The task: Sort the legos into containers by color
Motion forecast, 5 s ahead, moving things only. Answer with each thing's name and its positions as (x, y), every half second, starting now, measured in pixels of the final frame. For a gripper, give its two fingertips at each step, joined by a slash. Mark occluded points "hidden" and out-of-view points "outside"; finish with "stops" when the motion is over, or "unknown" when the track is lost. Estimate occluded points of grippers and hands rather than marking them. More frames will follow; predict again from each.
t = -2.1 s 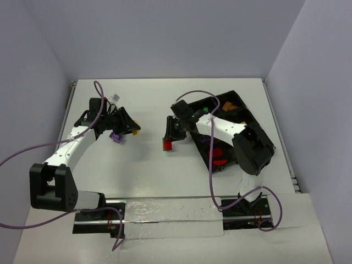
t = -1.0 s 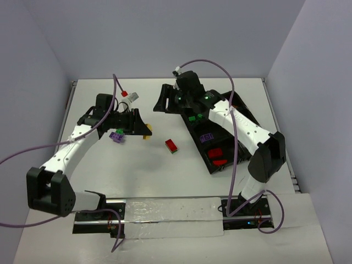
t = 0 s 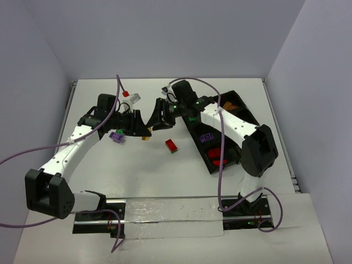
yellow rounded lego brick: (147, 133) (145, 135) (148, 134) (176, 127) (234, 115) (243, 119) (246, 120) (249, 122) stops
robot's left gripper: (148, 133)/(151, 134) (146, 136)/(150, 136) (141, 133)/(154, 134) (136, 127)/(150, 128) (140, 123)/(154, 122) (142, 125)/(155, 123) (132, 121)/(147, 117) (114, 125)/(129, 118) (114, 127)/(129, 119) (115, 127)/(130, 119) (119, 127)/(134, 120)
robot's right gripper: (147, 127)/(152, 129) (145, 130)/(147, 131) (147, 131)/(149, 132) (175, 120)/(177, 121) (242, 112)/(244, 113) (242, 113)/(251, 120) (202, 111)/(213, 113) (166, 148)/(176, 144) stops

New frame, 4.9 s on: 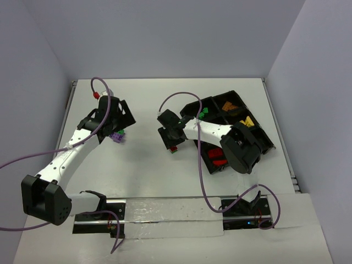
red lego brick: (171, 145) (171, 145) (171, 143) (174, 124) (165, 124) (163, 121) (164, 123) (164, 122) (164, 123) (169, 123) (181, 113)
flat green lego plate: (172, 147) (172, 147) (172, 144) (172, 126) (163, 127) (159, 124) (161, 127) (160, 126) (161, 128) (153, 128) (152, 130)
robot's left gripper: (118, 127)/(133, 120) (118, 126)/(133, 119) (117, 127)/(132, 119) (137, 128)/(149, 122) (152, 127)/(159, 124) (155, 124)/(159, 123) (158, 122)/(158, 122) (158, 122)/(158, 122) (158, 122)/(158, 122) (150, 124)/(150, 123) (147, 125)/(149, 124)
robot's right gripper: (168, 147)/(175, 144) (168, 147)/(175, 143) (170, 148)/(175, 145) (173, 124)/(178, 124) (160, 127)/(163, 127) (159, 124)/(161, 124) (160, 125)/(161, 125) (160, 125)/(160, 125) (160, 126)/(161, 126) (165, 125)/(166, 126) (183, 116)/(187, 119)

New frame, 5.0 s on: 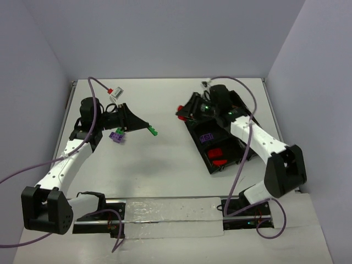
red lego brick: (181, 113) (219, 148) (224, 151) (227, 152) (230, 152) stops
flat green lego plate: (152, 130) (167, 127) (175, 123) (183, 119) (191, 115) stops
small green lego brick: (120, 131) (120, 131) (120, 131) (120, 131) (120, 131) (120, 131) hidden hidden hidden hidden (147, 117)
purple lego brick with orange pattern: (114, 136) (114, 136) (114, 136) (114, 136) (114, 136) (114, 136) (114, 136) (114, 136) (114, 136) hidden (143, 119)
light purple lego brick: (119, 138) (119, 138) (119, 138) (119, 138) (119, 138) (119, 138) (119, 138) (119, 138) (119, 138) (122, 136) (150, 120)
robot's left gripper: (147, 125)/(149, 124) (162, 121)/(165, 120) (183, 106)/(186, 104) (195, 99)/(198, 96) (185, 104)/(194, 101) (112, 125)/(128, 121) (107, 142)/(120, 133) (113, 142)/(123, 132) (116, 142)/(124, 134) (119, 139)/(123, 135) (141, 125)/(145, 122)
robot's right gripper: (178, 114)/(182, 116) (222, 145)/(228, 148) (220, 145)/(233, 152) (222, 135)/(234, 142) (221, 136)/(234, 143) (217, 134)/(230, 140) (214, 133)/(227, 139) (214, 133)/(227, 139) (214, 133)/(227, 139) (214, 132)/(227, 138) (192, 126)/(204, 126)

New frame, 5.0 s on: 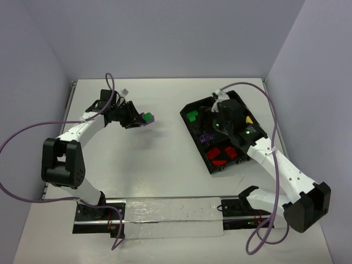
small green lego brick: (147, 117) (155, 116) (157, 121) (155, 123) (153, 122) (156, 118) (178, 109) (201, 114) (203, 115) hidden (203, 115)
purple lego brick with orange pattern: (143, 119) (151, 118) (154, 121) (153, 123) (153, 125) (152, 127) (151, 127) stops
light purple lego brick: (150, 120) (158, 120) (159, 124) (158, 127) (157, 128) stops
robot's left gripper: (141, 125)/(145, 122) (151, 123)/(154, 121) (151, 127)/(154, 125) (151, 128)/(154, 126) (150, 129)/(153, 127) (150, 132)/(153, 131) (148, 133)/(151, 132) stops
robot's right gripper: (192, 126)/(204, 126) (173, 131)/(180, 122) (159, 126)/(164, 115) (155, 127)/(159, 117) (155, 125)/(158, 119) (150, 123)/(154, 117) (177, 108)/(183, 106) (198, 107)/(204, 107) (196, 104)/(206, 104) (164, 132)/(169, 122) (157, 137)/(161, 126)

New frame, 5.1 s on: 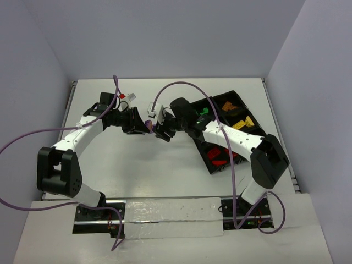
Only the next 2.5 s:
purple lego brick with orange pattern: (149, 126) (149, 126) (149, 126) (149, 125) (172, 123) (201, 121)
light purple lego brick: (155, 129) (155, 128) (155, 128) (177, 126) (198, 128) (216, 133)
robot's left gripper: (146, 132)/(149, 131) (146, 132)/(150, 131) (146, 132)/(149, 130) (145, 132)/(149, 131) (176, 132)/(180, 132) (200, 125)/(204, 125)
robot's right gripper: (156, 136)/(159, 125) (153, 134)/(156, 125) (153, 132)/(155, 127) (168, 134)/(172, 129) (210, 123)/(216, 121) (214, 124)/(227, 122)

